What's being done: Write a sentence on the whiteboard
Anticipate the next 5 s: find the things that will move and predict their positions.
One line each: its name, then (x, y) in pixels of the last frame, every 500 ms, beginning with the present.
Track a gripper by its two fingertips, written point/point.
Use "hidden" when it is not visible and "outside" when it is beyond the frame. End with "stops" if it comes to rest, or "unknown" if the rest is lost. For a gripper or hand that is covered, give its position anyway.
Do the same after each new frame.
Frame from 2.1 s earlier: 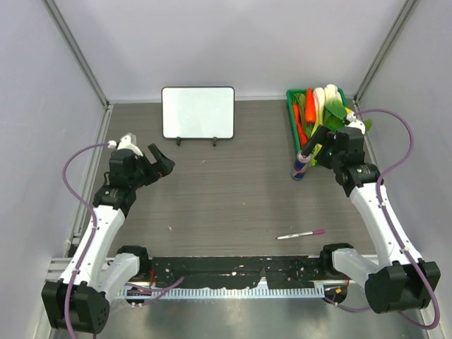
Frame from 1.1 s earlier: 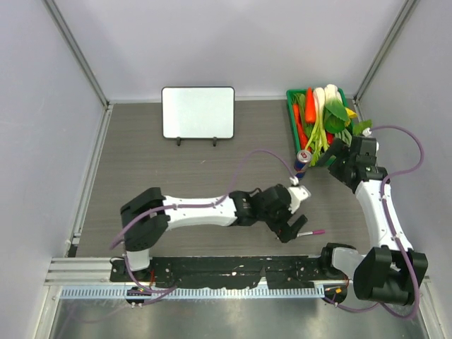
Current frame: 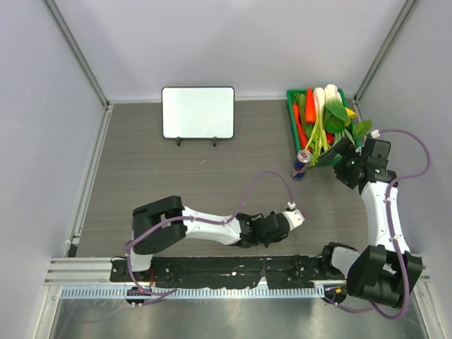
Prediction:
white marker with magenta cap: hidden (240, 173) (220, 158) (225, 158) (227, 156) (229, 157) (231, 157) (233, 157) (233, 161) (232, 165) (232, 165)
robot's left gripper: (272, 230)/(272, 231) (229, 182)/(229, 182) (211, 172)/(211, 172) (216, 173)/(216, 174) (218, 171)/(218, 171) (218, 171)/(219, 171) (216, 170)/(223, 172) (227, 173)/(227, 173) (225, 179)/(226, 179) stops
robot's right gripper: (319, 160)/(337, 176) (300, 130)/(319, 141) (222, 156)/(234, 157) (221, 158)/(225, 159) (221, 160)/(223, 162) (221, 162)/(221, 162) (224, 163)/(225, 164) (226, 163)/(227, 163) (223, 167)/(230, 168) (224, 169)/(227, 170) (224, 170)/(225, 170)

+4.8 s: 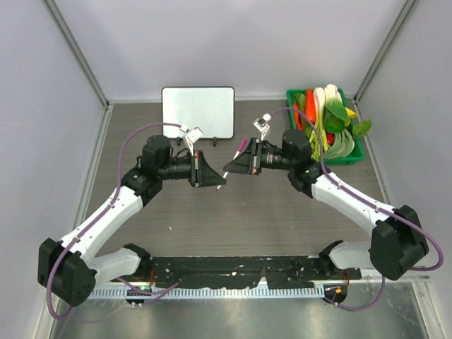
white marker with magenta cap: (232, 165) (233, 167) (245, 168) (256, 167) (260, 167) (261, 166) (262, 166) (262, 166) (263, 165) stops
small black-framed whiteboard: (198, 112) (198, 112) (198, 112) (198, 112) (198, 112) (197, 111) (195, 113) (195, 130) (207, 153) (215, 171) (227, 182)
robot's left gripper: (226, 181)/(226, 181) (218, 176)/(228, 180) (200, 170)/(217, 167) (180, 155)/(202, 151) (174, 153)/(192, 151) (173, 144)/(184, 143) (179, 142)/(181, 142) (175, 166)/(178, 165) (191, 191)/(193, 190) (201, 211)/(204, 211) (214, 222)/(217, 222)
robot's right gripper: (224, 169)/(225, 170) (226, 172)/(227, 172) (239, 173)/(240, 173) (251, 171)/(253, 171) (253, 171)/(255, 171) (255, 171)/(257, 171) (255, 171)/(257, 171) (257, 170)/(258, 170) (257, 170)/(259, 170) stops

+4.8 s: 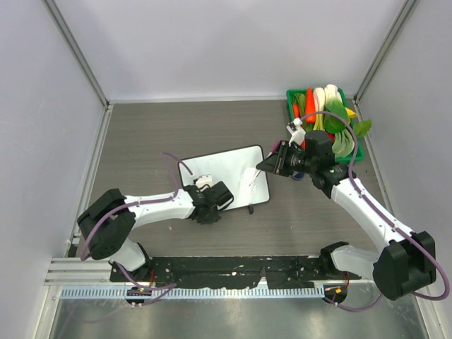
white marker with magenta cap: (264, 163) (265, 163) (267, 164) (273, 169) (280, 191) (276, 196) (270, 190) (267, 186) (266, 183) stops
small black-framed whiteboard: (224, 180) (234, 187) (241, 191) stops
robot's left gripper: (210, 220)/(212, 220) (218, 226)/(221, 226) (220, 235)/(241, 233) (219, 237)/(243, 237) (209, 223)/(233, 223) (219, 212)/(240, 218) (240, 199)/(256, 202) (256, 202)/(260, 204) stops
robot's right gripper: (258, 167)/(260, 167) (259, 167)/(261, 167) (259, 167)/(261, 167) (266, 174)/(267, 173) (273, 199)/(275, 199) (270, 200)/(271, 199) (261, 193)/(262, 193) (258, 188)/(259, 188) stops

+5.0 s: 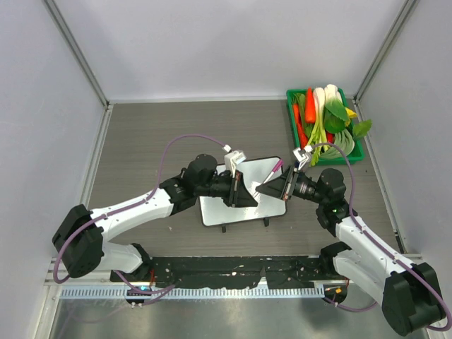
robot's left gripper: (256, 203)/(257, 203) (247, 197)/(257, 203) (215, 188)/(234, 194) (199, 188)/(220, 189) (197, 158)/(217, 157) (198, 166)/(215, 161) (195, 157)/(212, 156) (194, 156)/(211, 155) (190, 153)/(209, 154) (190, 154)/(208, 154) (185, 154)/(205, 154)

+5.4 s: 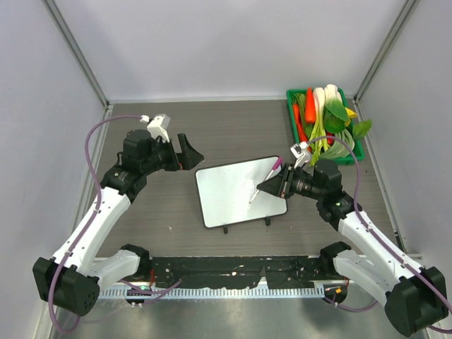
white marker with magenta cap: (266, 181) (264, 179) (256, 177) (248, 171) (239, 167) (233, 164) (231, 161) (231, 158) stops
robot's left gripper: (182, 157)/(203, 156) (194, 184)/(210, 182) (206, 185)/(215, 184) (205, 193)/(214, 194) (205, 195)/(210, 196) (207, 198)/(209, 198) stops
robot's right gripper: (258, 186)/(259, 186) (257, 186)/(258, 185) (248, 183)/(250, 182) (240, 177)/(242, 177) (232, 174)/(234, 173) (225, 171)/(227, 170) (226, 164)/(228, 163) (224, 164)/(226, 163) (224, 163)/(226, 162) (225, 161)/(228, 161) (228, 159)/(231, 159)

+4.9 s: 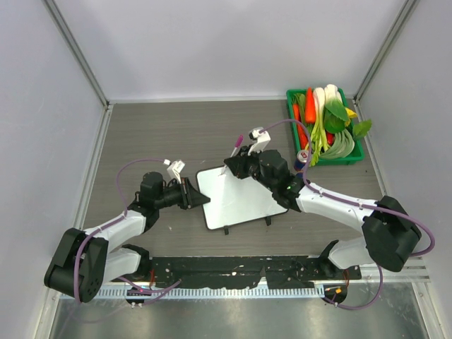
white marker with magenta cap: (232, 155) (231, 155) (230, 156) (230, 157) (230, 163) (231, 166) (231, 165) (230, 164) (230, 162) (233, 161) (237, 159)
robot's right gripper: (227, 160)/(229, 159) (228, 159)/(231, 158) (223, 162)/(225, 161) (223, 163)/(226, 162) (224, 168)/(226, 167) (226, 174)/(228, 173) (224, 168)/(226, 167) (224, 169)/(226, 168) (227, 167)/(230, 167) (229, 164)/(232, 163) (232, 163)/(235, 163)

